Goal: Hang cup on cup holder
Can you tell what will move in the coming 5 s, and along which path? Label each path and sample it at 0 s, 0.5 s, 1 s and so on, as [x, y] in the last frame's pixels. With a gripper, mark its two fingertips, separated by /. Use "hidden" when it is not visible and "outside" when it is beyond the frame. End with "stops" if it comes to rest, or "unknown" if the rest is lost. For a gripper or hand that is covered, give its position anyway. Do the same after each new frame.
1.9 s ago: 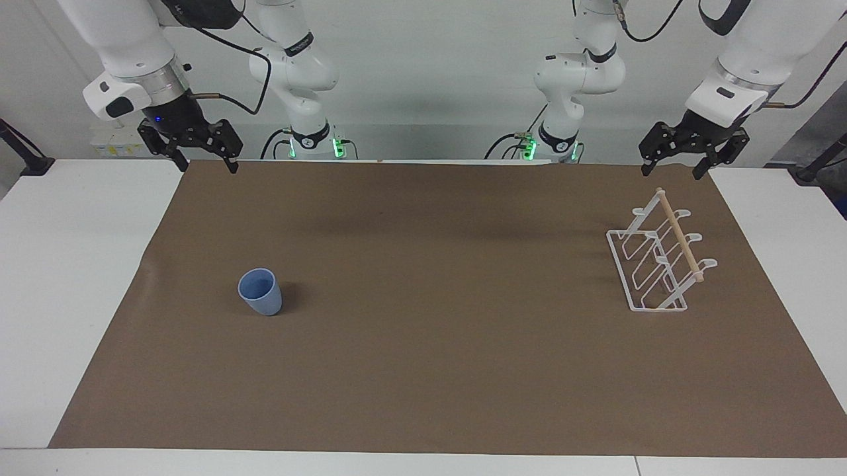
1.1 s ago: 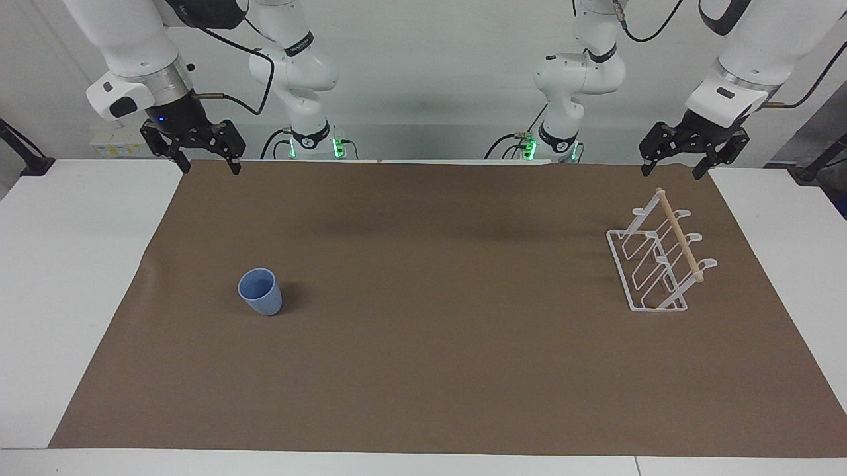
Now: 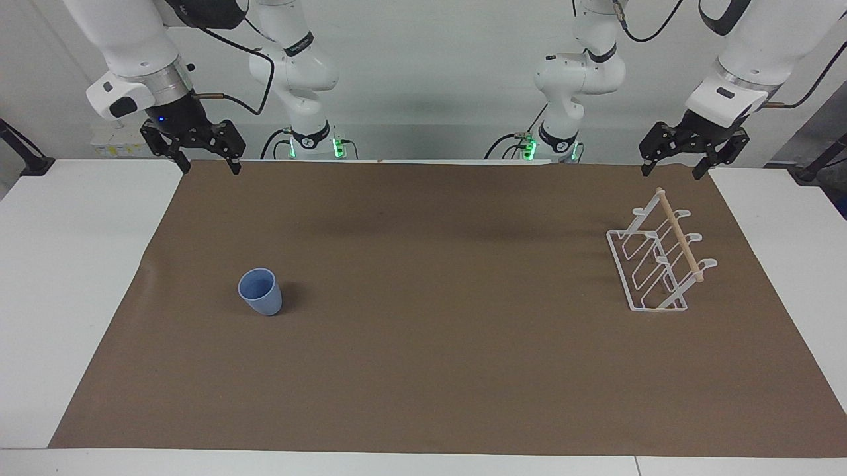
blue cup: [261, 291] [261, 291] [261, 291] [261, 291] [261, 291] [261, 291] [261, 291] [262, 294] [261, 293] [261, 270] [273, 247]
robot's left gripper: [648, 172]/[696, 174] [648, 170]/[695, 173] [647, 167]/[694, 169] [646, 167]/[693, 169] [645, 167]/[692, 170] [644, 169]/[692, 172] [643, 170]/[690, 173] [641, 170]/[689, 173] [641, 170]/[688, 173] [634, 169]/[680, 174] [623, 165]/[669, 178]
robot's right gripper: [188, 170]/[235, 171] [186, 169]/[233, 171] [183, 172]/[230, 173] [222, 223]/[269, 221] [240, 274]/[283, 272] [258, 289]/[298, 286] [263, 292]/[301, 290] [278, 295]/[287, 294] [279, 294]/[282, 294] [265, 270]/[268, 270] [307, 232]/[310, 231]

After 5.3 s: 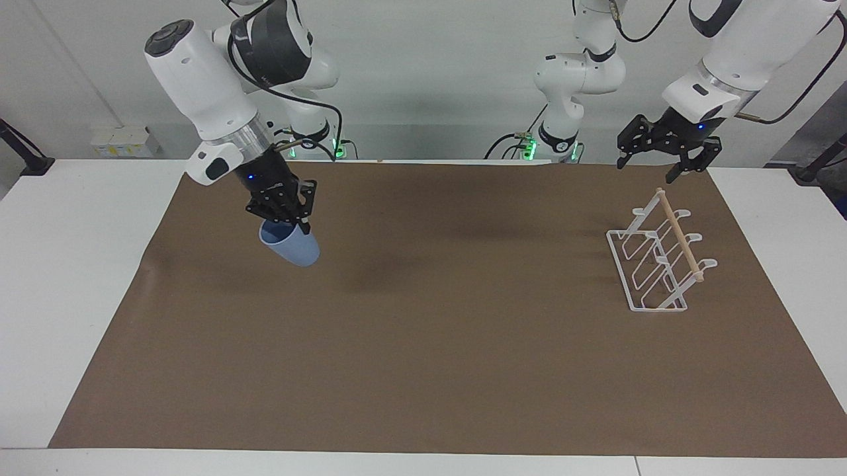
blue cup: [288, 242] [430, 197] [440, 193] [518, 160] [520, 160] [520, 160] [520, 159] [519, 157] [519, 158] [534, 167] [578, 185]
robot's left gripper: [618, 166]/[663, 185] [600, 169]/[635, 199] [549, 160]/[570, 192] [532, 157]/[549, 189] [536, 159]/[553, 190] [529, 155]/[548, 187] [520, 152]/[537, 185] [517, 158]/[532, 185] [519, 161]/[532, 186] [539, 172]/[552, 195] [587, 188]/[603, 210]
robot's right gripper: [363, 213]/[365, 212] [445, 178]/[447, 176] [497, 152]/[499, 149] [523, 140]/[526, 137] [525, 139]/[527, 137] [525, 139]/[527, 137] [525, 139]/[527, 137] [525, 140]/[528, 137] [525, 141]/[527, 138] [512, 149]/[535, 124] [478, 166]/[502, 142]

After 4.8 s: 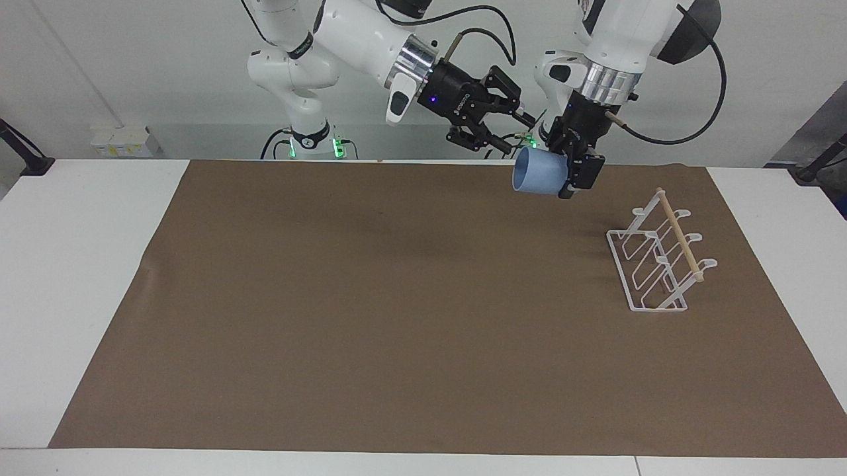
blue cup: [545, 173] [622, 201] [644, 220] [659, 236] [671, 239] [678, 241] [682, 242] [684, 242] [687, 244] [670, 257] [645, 275]
robot's left gripper: [567, 182]/[581, 203] [628, 196]/[648, 217] [648, 211]/[672, 230] [669, 227]/[686, 248] [686, 225]/[700, 247] [693, 228]/[705, 251] [698, 227]/[711, 250] [699, 227]/[712, 250] [703, 229]/[717, 252] [698, 226]/[718, 254] [684, 223]/[712, 248]
robot's right gripper: [505, 154]/[527, 130] [420, 176]/[448, 154] [323, 199]/[354, 187] [272, 184]/[303, 181] [248, 188]/[278, 187] [239, 183]/[286, 181] stops

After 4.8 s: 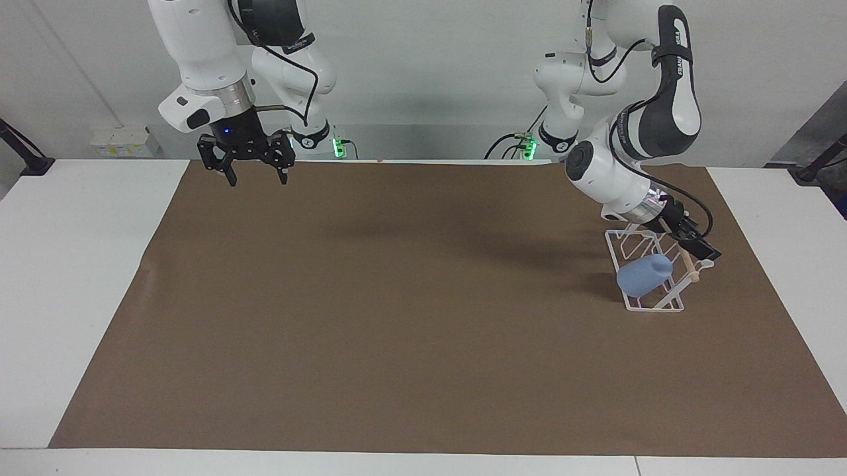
robot's left gripper: [694, 226]/[716, 252] [672, 210]/[708, 232] [639, 185]/[687, 194] [641, 177]/[691, 184] [649, 164]/[698, 167] [650, 155]/[697, 156] [650, 163]/[696, 164] [652, 176]/[699, 176] [653, 174]/[700, 175] [651, 167]/[698, 168] [650, 166]/[698, 168]

